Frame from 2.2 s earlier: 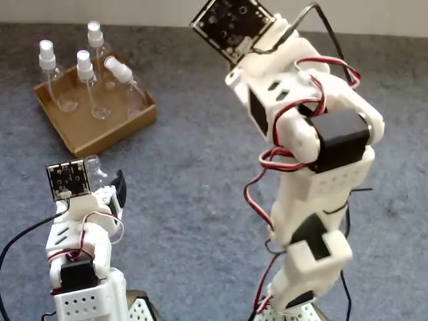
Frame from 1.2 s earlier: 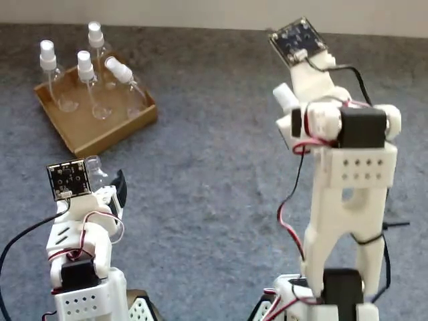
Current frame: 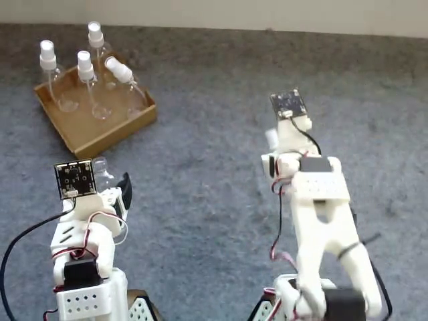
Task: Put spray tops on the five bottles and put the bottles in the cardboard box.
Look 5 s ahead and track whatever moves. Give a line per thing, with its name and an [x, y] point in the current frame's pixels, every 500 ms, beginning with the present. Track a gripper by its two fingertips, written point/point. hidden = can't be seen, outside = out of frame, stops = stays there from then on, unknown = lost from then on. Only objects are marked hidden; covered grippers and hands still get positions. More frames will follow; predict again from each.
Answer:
clear plastic bottle: [104, 186] [104, 186] [104, 186] [104, 186] [104, 186] [108, 186] [137, 192] [191, 209] [206, 210] [212, 211] [213, 212]
white spray top with tube: [276, 151] [276, 175] [274, 188] [272, 188] [274, 189] [276, 183] [282, 157] [288, 138] [286, 122] [283, 117] [280, 119]
left gripper: [84, 173]/[126, 173] [84, 173]/[126, 173] [84, 173]/[126, 173] [84, 173]/[126, 173] [84, 173]/[126, 173] [89, 172]/[131, 173] [121, 176]/[162, 183] [181, 191]/[218, 214] [196, 192]/[233, 215] [202, 192]/[240, 216] [203, 193]/[241, 217]
right gripper: [270, 155]/[284, 151] [269, 174]/[282, 172] [266, 185]/[282, 182] [263, 180]/[285, 175] [264, 180]/[285, 174] [269, 173]/[282, 170] [274, 146]/[289, 144] [278, 126]/[297, 127] [278, 107]/[297, 109] [275, 102]/[296, 103] [271, 107]/[293, 106]

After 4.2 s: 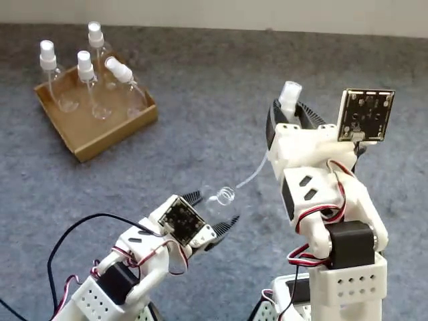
clear plastic bottle: [211, 211] [212, 211] [213, 212] [213, 213] [213, 213] [214, 212] [210, 206] [199, 196] [187, 177] [170, 160] [176, 161]
white spray top with tube: [285, 115] [282, 118] [279, 120] [274, 124] [261, 135] [246, 159] [235, 175] [221, 171] [206, 148] [180, 130] [184, 133]
left gripper: [202, 192]/[239, 215] [203, 193]/[240, 216] [204, 193]/[241, 217] [204, 194]/[242, 218] [204, 194]/[243, 218] [205, 193]/[242, 218] [201, 187]/[237, 213] [191, 177]/[226, 201] [175, 156]/[221, 169] [152, 139]/[205, 141] [157, 141]/[211, 144]
right gripper: [278, 100]/[298, 102] [273, 104]/[295, 104] [269, 108]/[292, 107] [263, 114]/[287, 112] [251, 127]/[273, 126] [237, 152]/[258, 149] [229, 173]/[250, 166] [221, 182]/[245, 169] [221, 185]/[243, 171] [213, 187]/[218, 185] [204, 192]/[209, 190]

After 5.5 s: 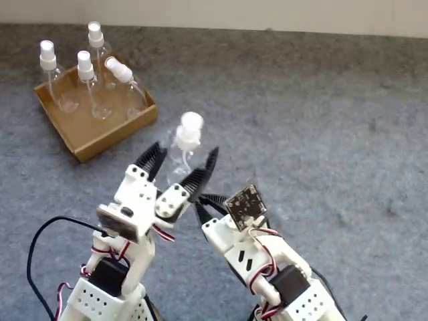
clear plastic bottle: [183, 162] [180, 158] [192, 161] [196, 161] [161, 144] [113, 122] [84, 115] [78, 115] [78, 117] [76, 114] [77, 113]
white spray top with tube: [189, 136] [168, 126] [167, 141] [162, 150] [121, 142] [71, 124] [43, 105] [42, 102] [47, 102] [47, 98] [49, 96]
left gripper: [161, 142]/[218, 147] [150, 141]/[206, 137] [161, 151]/[214, 146] [163, 154]/[215, 149] [125, 140]/[174, 130] [74, 119]/[121, 100] [46, 112]/[88, 92] [42, 112]/[81, 94] [43, 114]/[80, 96] [43, 111]/[78, 95] [44, 110]/[79, 94]
right gripper: [195, 198]/[199, 195] [178, 200]/[182, 197] [182, 195]/[187, 191] [193, 187]/[198, 184] stops

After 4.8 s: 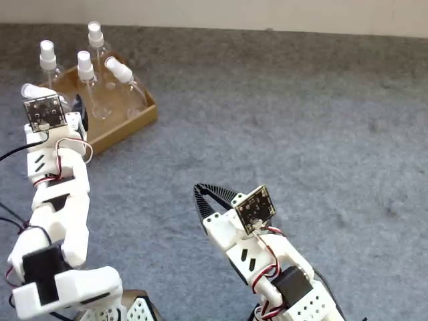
clear plastic bottle: [76, 112] [79, 114] [83, 115] [85, 117] [85, 119] [84, 117] stops
white spray top with tube: [47, 96] [52, 97] [58, 97] [62, 98] [64, 99] [64, 94] [66, 88] [62, 90] stops
left gripper: [42, 110]/[78, 94] [47, 110]/[82, 94] [52, 110]/[87, 94] [55, 111]/[90, 95] [56, 112]/[92, 98] [55, 114]/[95, 101] [54, 119]/[103, 111] [52, 127]/[102, 118] [51, 132]/[88, 123] [60, 139]/[72, 137] [96, 159]/[114, 156]

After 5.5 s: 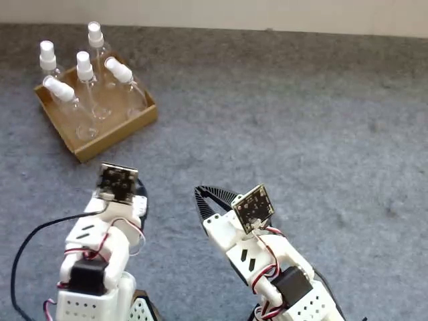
left gripper: [128, 174]/[137, 177] [138, 189]/[146, 191] [123, 203]/[130, 204] [124, 221]/[131, 223] [124, 221]/[131, 223] [124, 221]/[131, 223] [124, 221]/[131, 223] [121, 222]/[128, 222] stops
right gripper: [195, 189]/[199, 186] [195, 189]/[199, 186] [195, 189]/[199, 187] [231, 170]/[235, 169] [285, 148]/[290, 147] [291, 166]/[296, 165] [288, 178]/[293, 177] [280, 207]/[285, 206] [279, 220]/[284, 219] [280, 226]/[285, 225] [280, 226]/[285, 225]

